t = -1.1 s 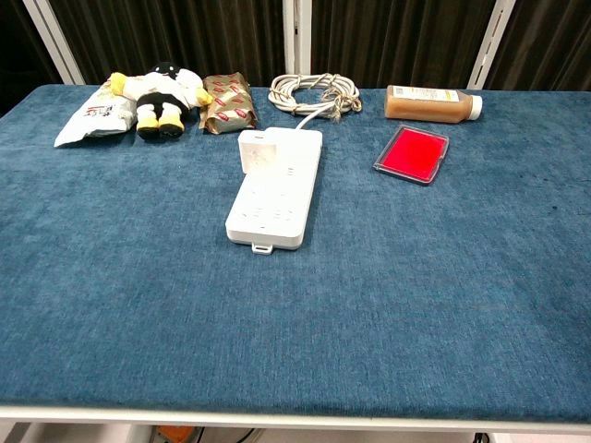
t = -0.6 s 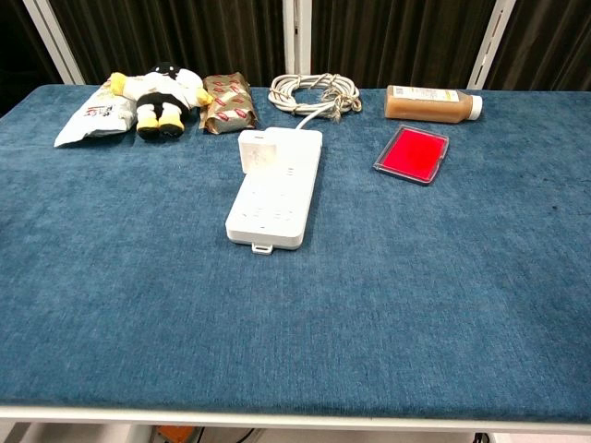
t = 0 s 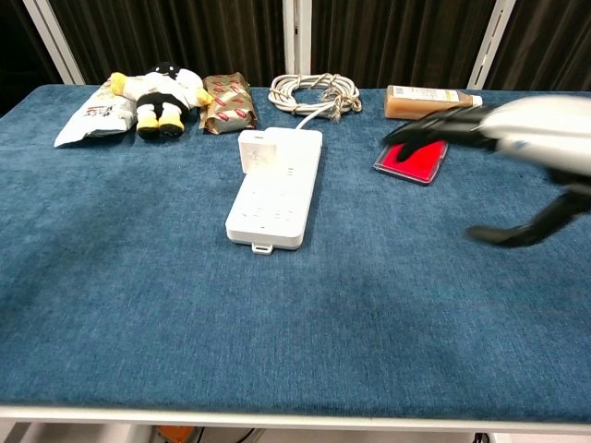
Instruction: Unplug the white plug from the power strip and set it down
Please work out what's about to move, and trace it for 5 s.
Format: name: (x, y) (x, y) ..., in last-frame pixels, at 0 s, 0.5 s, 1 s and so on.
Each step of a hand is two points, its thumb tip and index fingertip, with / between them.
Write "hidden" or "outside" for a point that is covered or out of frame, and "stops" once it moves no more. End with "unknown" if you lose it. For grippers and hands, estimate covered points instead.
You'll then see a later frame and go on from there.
white plug: (258, 152) (258, 152) (257, 152) (257, 152) (259, 151) (258, 150) (254, 145) (252, 141) (238, 116) (213, 120) (185, 153)
left robot hand: outside (166, 110)/(233, 18) (231, 138)/(290, 71) (243, 166)/(290, 123) (263, 167)/(291, 143) (267, 165)/(282, 149) (263, 155)/(276, 136) (262, 149)/(273, 130) (249, 124)/(260, 103) (184, 119)/(203, 73) (91, 135)/(122, 51)
right robot hand: (466, 233)/(383, 141) (328, 262)/(252, 188) (306, 267)/(240, 201) (300, 270)/(237, 204) (299, 269)/(238, 204) (296, 269)/(239, 207) (297, 267)/(241, 206) (298, 267)/(244, 206) (302, 262)/(249, 201) (373, 214)/(320, 140) (487, 139)/(434, 45)

